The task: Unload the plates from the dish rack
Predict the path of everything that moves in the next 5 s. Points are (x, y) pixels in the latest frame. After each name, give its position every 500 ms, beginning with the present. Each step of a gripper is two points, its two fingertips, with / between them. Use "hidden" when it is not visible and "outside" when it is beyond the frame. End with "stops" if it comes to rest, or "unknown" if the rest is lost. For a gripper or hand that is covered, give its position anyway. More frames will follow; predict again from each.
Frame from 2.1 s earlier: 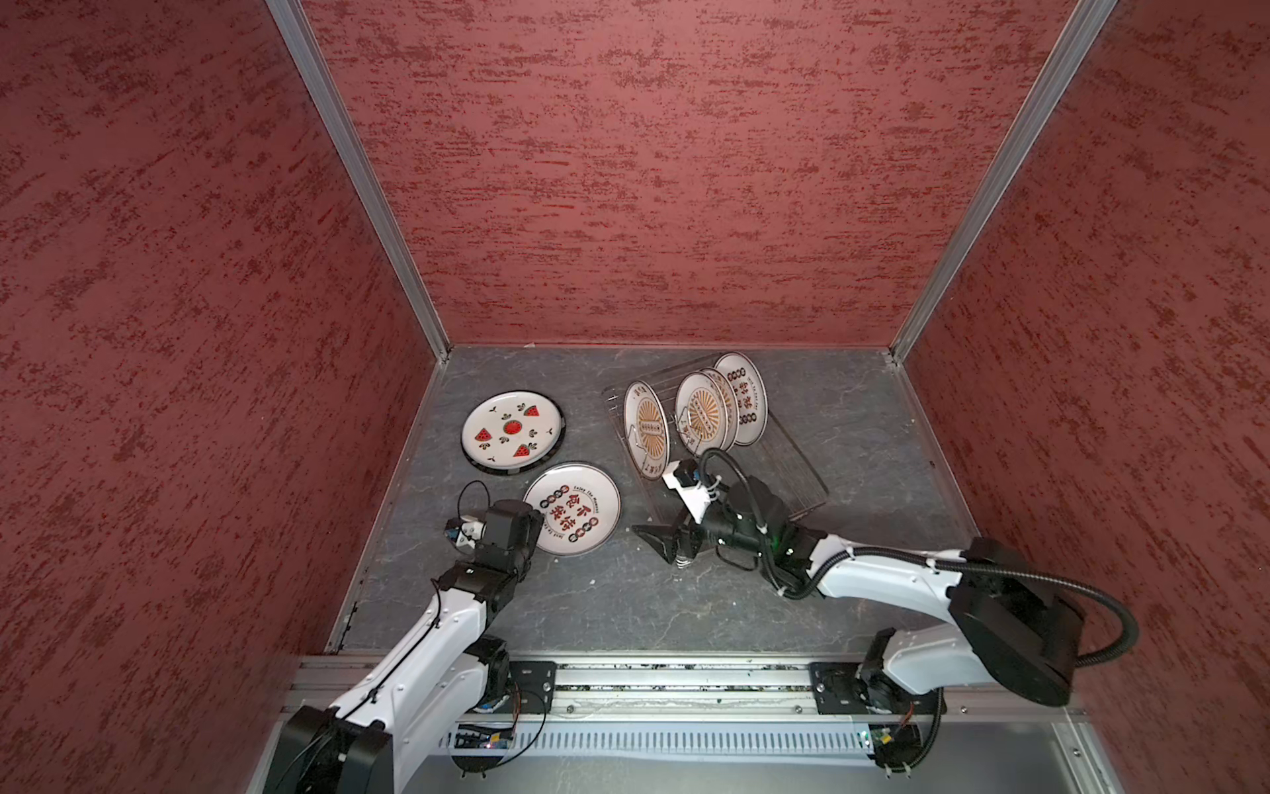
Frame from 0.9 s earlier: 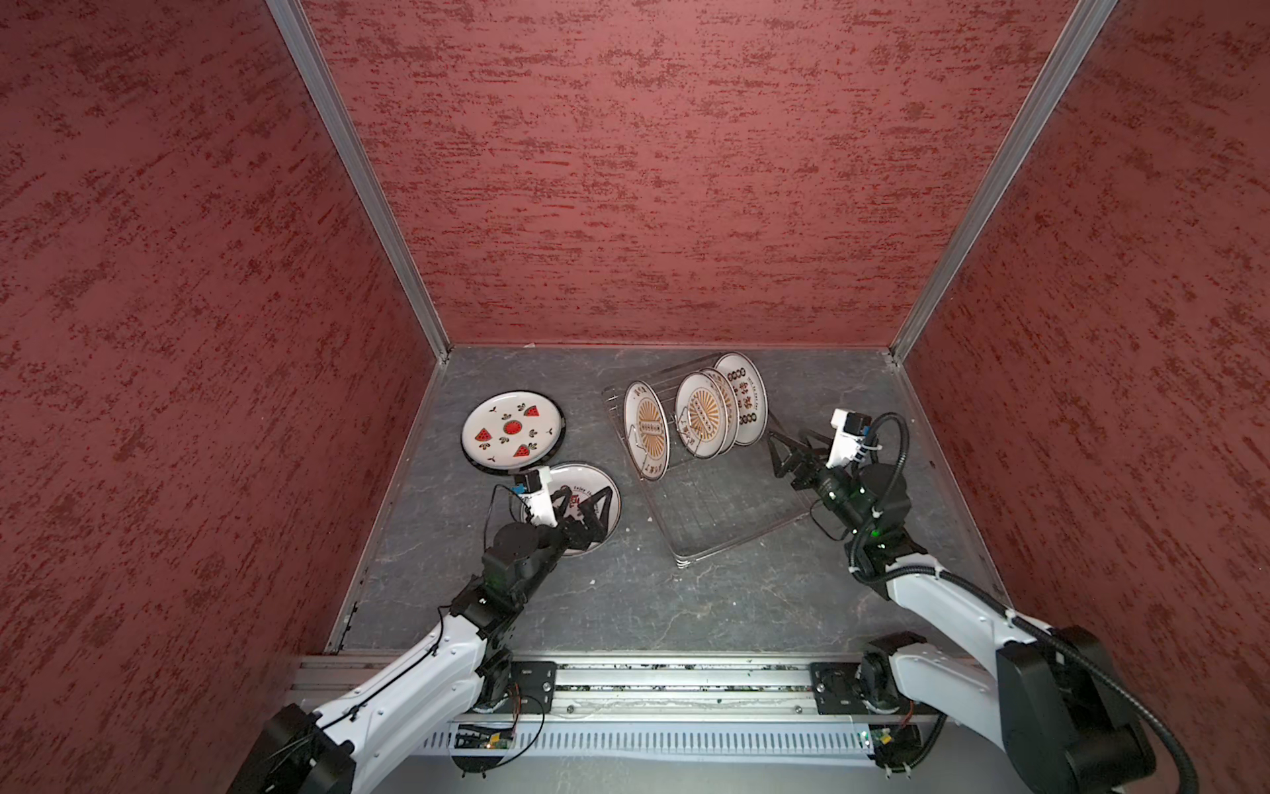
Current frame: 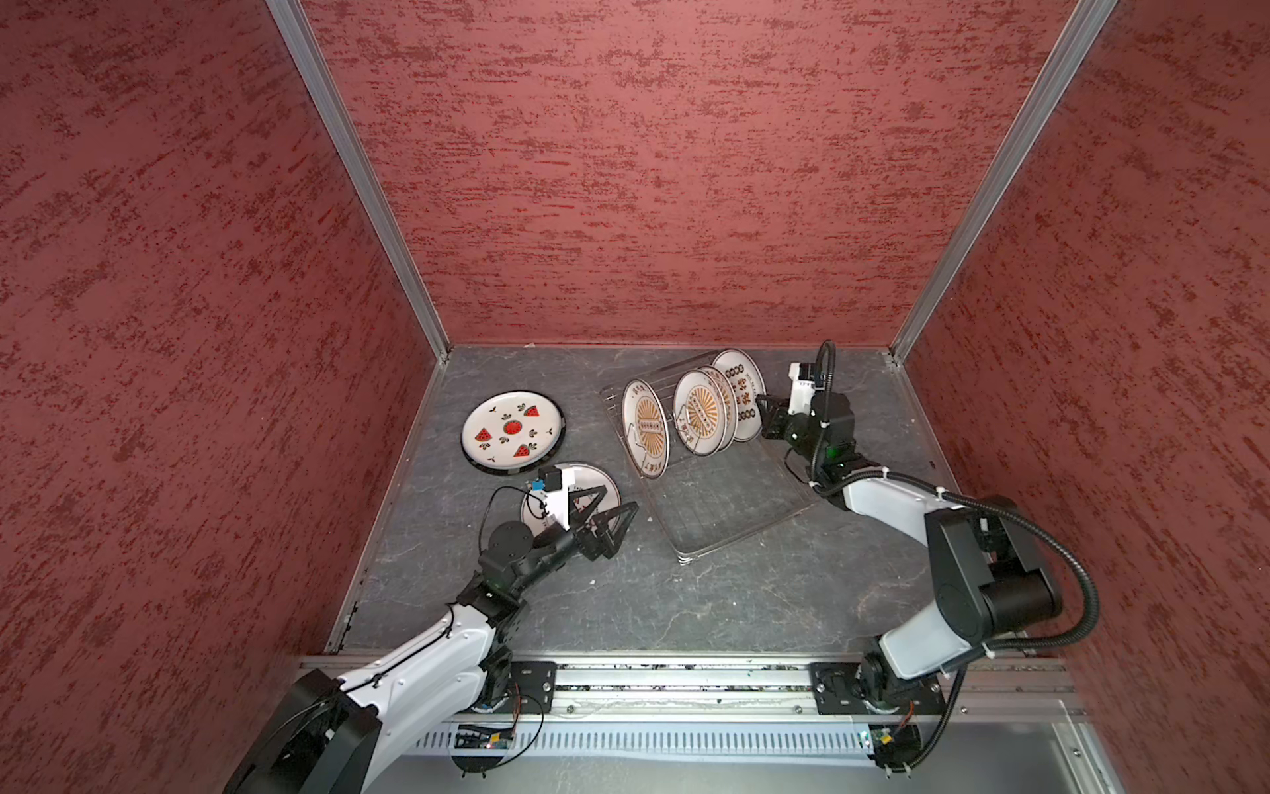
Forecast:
white plate with red characters: (738, 395) (729, 387) (731, 386) (739, 384) (756, 378) (782, 386) (755, 427) (704, 470) (695, 478) stops
robot's left gripper: (607, 489)/(636, 505) (605, 486)/(634, 503) (603, 485)/(633, 500) (601, 484)/(632, 499) (601, 483)/(631, 499) (604, 487)/(633, 506) (610, 491)/(638, 512) (633, 490)/(658, 517) (659, 495)/(669, 506) stops
robot's right gripper: (756, 397)/(764, 398) (741, 398)/(758, 399) (746, 394)/(752, 394) (754, 396)/(758, 397) (771, 391)/(775, 391) (799, 406)/(803, 406) (771, 454)/(773, 453) (729, 478)/(729, 476) (719, 481)/(720, 479) (713, 484)/(714, 481) (706, 490)/(709, 468)

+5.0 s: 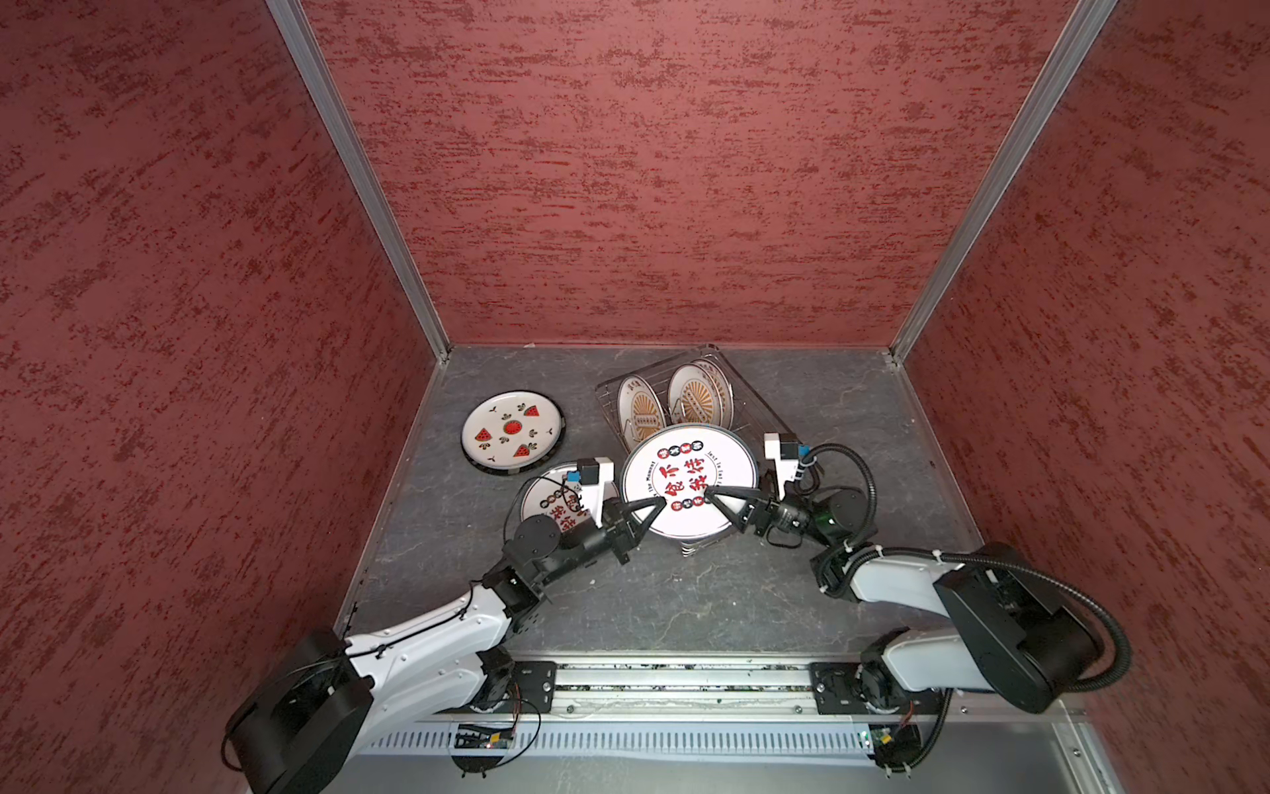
white plate with red characters: (689, 482) (651, 466) (589, 461) (575, 481) (564, 499) stops
robot's left gripper: (662, 498)/(664, 500) (630, 489)/(632, 490) (580, 492)/(582, 491) (559, 514)/(561, 512) (560, 529)/(562, 526) (560, 530)/(562, 526) (563, 540)/(569, 521) (549, 541)/(559, 509) (538, 542)/(546, 519) (535, 546)/(545, 519) (522, 547)/(539, 508)
robot's right gripper: (706, 490)/(709, 468) (705, 487)/(712, 461) (685, 496)/(700, 467) (639, 503)/(666, 466) (625, 505)/(657, 468) stops

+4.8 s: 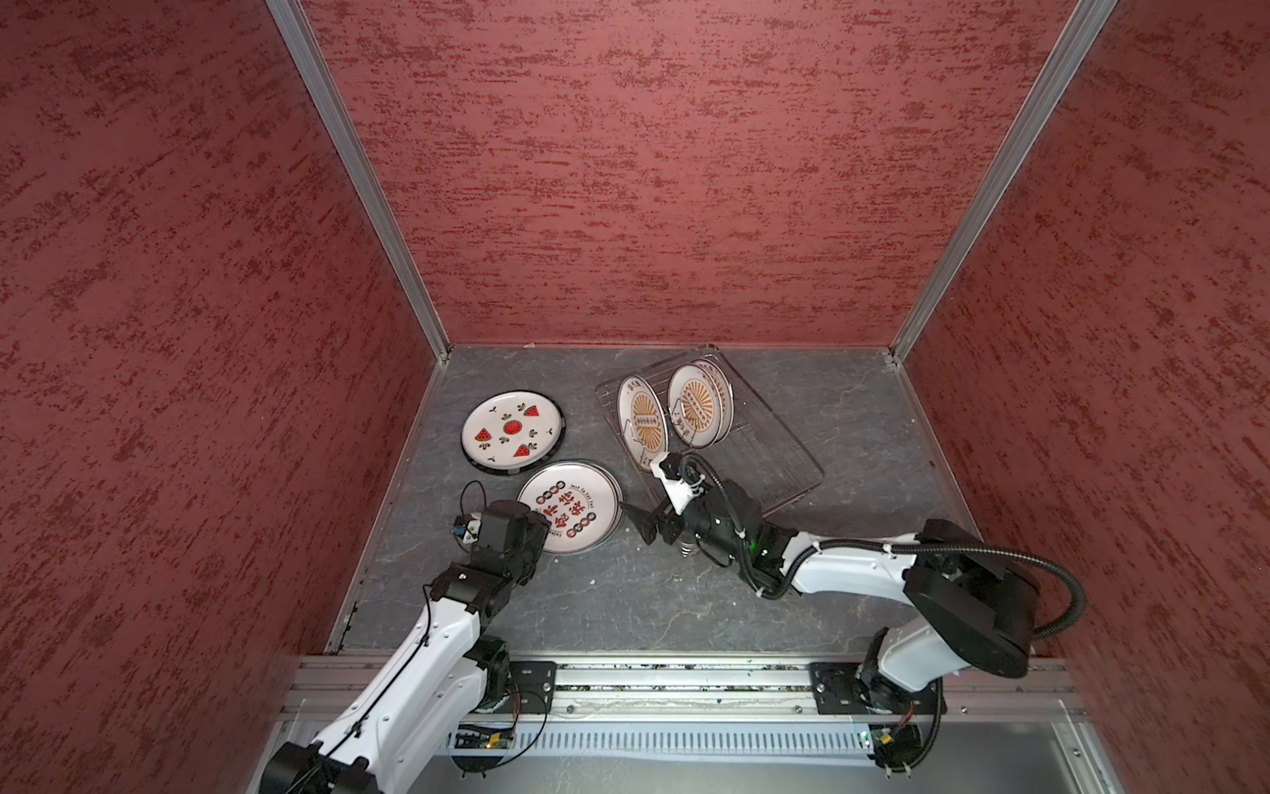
robot's left gripper: (531, 545)/(542, 517) (511, 541)/(533, 499) (535, 499)/(568, 485) (557, 487)/(592, 490) stops
robot's right gripper: (620, 505)/(655, 468) (639, 500)/(675, 465) (664, 524)/(692, 482) (649, 445)/(694, 428) (653, 425)/(679, 419) (650, 421)/(673, 418) (652, 417)/(665, 415) (653, 411)/(660, 410) (653, 409)/(657, 408) (659, 398)/(664, 397) (674, 400)/(678, 399)

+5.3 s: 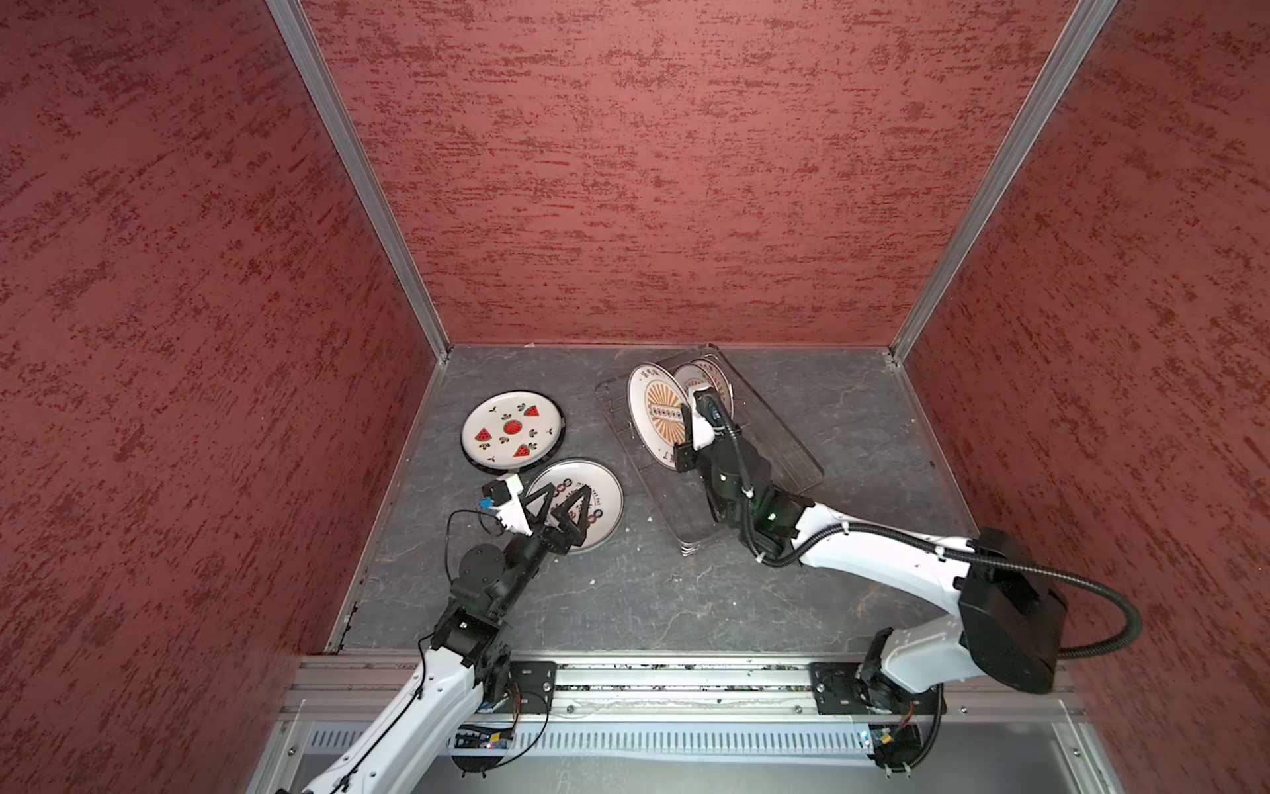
orange sunburst plate: (661, 415) (666, 444) (663, 489) (656, 499) (653, 499) (642, 495) (627, 489) (603, 483) (581, 485) (566, 490) (569, 503)
robot's left gripper: (555, 486)/(589, 490) (572, 489)/(601, 499) (602, 493)/(622, 513) (612, 500)/(617, 506) (616, 505)/(618, 506) (613, 508)/(615, 508) (590, 499)/(591, 500) (567, 500)/(569, 499) (551, 513)/(553, 512) (538, 517)/(539, 515) (543, 536)/(544, 534)
robot's right gripper: (681, 408)/(685, 406) (697, 429)/(700, 427) (695, 468)/(697, 466) (685, 477)/(686, 474) (682, 480)/(685, 476) (670, 472)/(691, 443) (677, 467)/(703, 441) (685, 473)/(713, 445) (667, 461)/(705, 438) (632, 477)/(667, 443) (598, 499)/(631, 458)

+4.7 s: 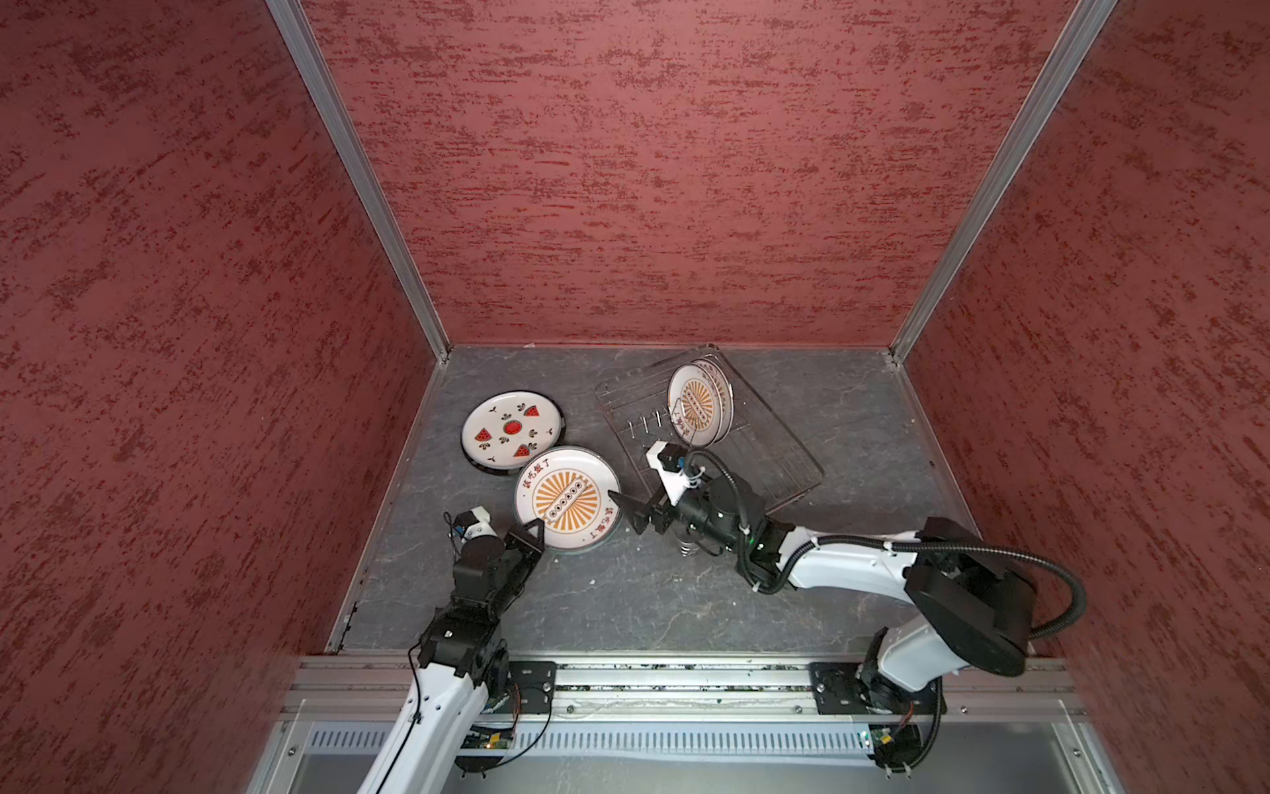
robot's left gripper: (541, 524)/(542, 523) (544, 536)/(545, 534) (541, 538)/(545, 530) (526, 539)/(536, 521) (521, 544)/(531, 526) (516, 527)/(533, 509) (564, 500)/(597, 497) (598, 496)/(624, 509) stops
robot's right gripper: (610, 492)/(643, 453) (599, 501)/(632, 460) (598, 504)/(630, 462) (598, 505)/(630, 463) (598, 505)/(630, 462) (642, 491)/(678, 455) (699, 443)/(737, 426) (713, 428)/(746, 421) (709, 395)/(725, 392) stops

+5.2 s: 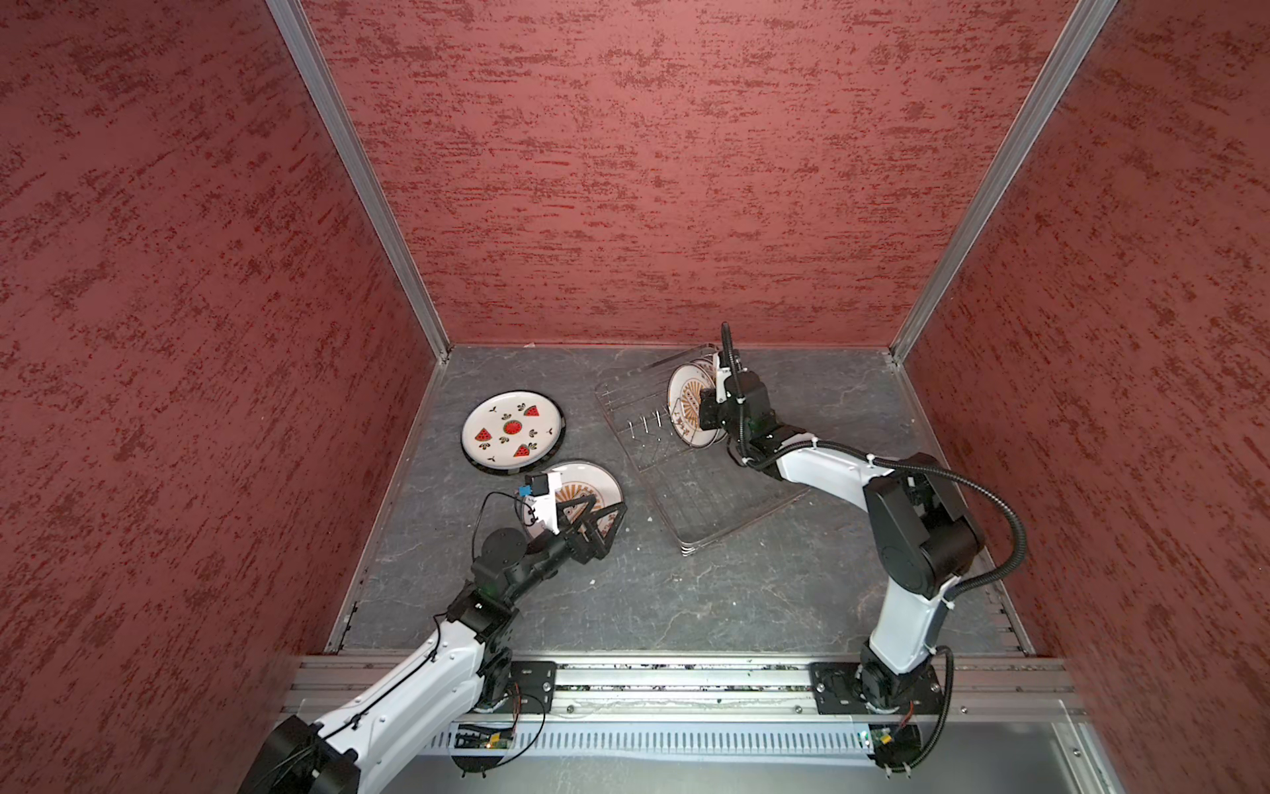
orange sunburst plate: (693, 405) (690, 405) (689, 404) (694, 396) (703, 404) (708, 438) (696, 473) (687, 491) stops
robot's left gripper: (596, 498)/(625, 506) (595, 497)/(624, 505) (594, 496)/(623, 504) (592, 496)/(622, 503) (595, 498)/(625, 504) (602, 493)/(629, 507) (626, 503)/(649, 532) (650, 499)/(667, 518) (667, 499)/(677, 509) (666, 498)/(670, 501) (668, 498)/(671, 500)
robot's right gripper: (704, 391)/(714, 390) (700, 394)/(706, 393) (696, 395)/(699, 394) (704, 384)/(709, 383) (720, 396)/(725, 395) (731, 425)/(733, 424) (724, 462)/(725, 460) (712, 474)/(712, 472) stops

